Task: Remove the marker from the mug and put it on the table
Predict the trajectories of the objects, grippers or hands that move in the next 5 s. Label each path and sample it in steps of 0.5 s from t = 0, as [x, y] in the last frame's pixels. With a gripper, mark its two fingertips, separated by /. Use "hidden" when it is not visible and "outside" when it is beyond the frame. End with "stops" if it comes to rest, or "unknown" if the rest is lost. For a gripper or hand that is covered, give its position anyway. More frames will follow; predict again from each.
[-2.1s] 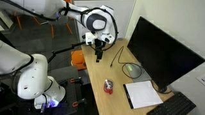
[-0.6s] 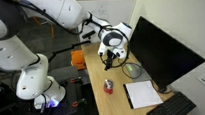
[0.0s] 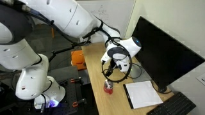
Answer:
gripper: [106, 75]/[109, 68] [107, 80]/[110, 75] [106, 83]/[109, 80] [107, 84]/[109, 81] [108, 83]/[110, 81] [108, 83]/[110, 81] [108, 82]/[108, 82] [106, 82]/[108, 80] [104, 82]/[108, 78] [105, 81]/[106, 80] [105, 81]/[106, 80]

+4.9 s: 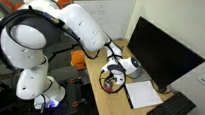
white and red marker: [108, 85] [109, 83] [110, 79] [117, 86] [122, 103] [124, 111] [125, 111] [127, 109] [128, 107] [124, 106] [123, 106]
gripper: [105, 81]/[106, 80] [106, 78]/[107, 77] [107, 75]/[108, 73] [113, 81]/[115, 79] [118, 96]/[119, 95] [120, 104]/[122, 103] [123, 111]/[124, 110] [124, 107]/[126, 106] [123, 99]/[124, 98] [122, 98]/[124, 96] [120, 96]/[126, 90]

